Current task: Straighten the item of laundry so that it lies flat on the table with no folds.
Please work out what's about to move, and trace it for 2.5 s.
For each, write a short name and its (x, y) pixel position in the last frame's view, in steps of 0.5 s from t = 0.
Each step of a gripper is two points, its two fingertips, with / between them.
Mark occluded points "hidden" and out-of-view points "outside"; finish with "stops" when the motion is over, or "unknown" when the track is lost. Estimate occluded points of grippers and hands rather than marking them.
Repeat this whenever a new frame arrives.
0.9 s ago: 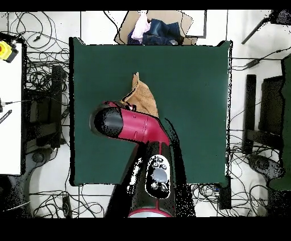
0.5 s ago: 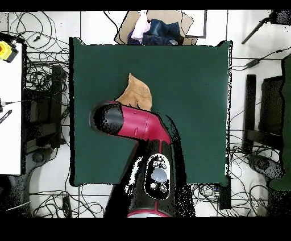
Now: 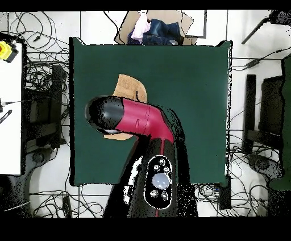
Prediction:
tan towel: (126, 108) (126, 108) (126, 108) (126, 102) (125, 95) (125, 93)
gripper: (113, 114)/(123, 115) (118, 107)/(128, 108) (134, 93)/(143, 94) (135, 84)/(143, 84) (132, 74)/(137, 73) (133, 71)/(133, 71)

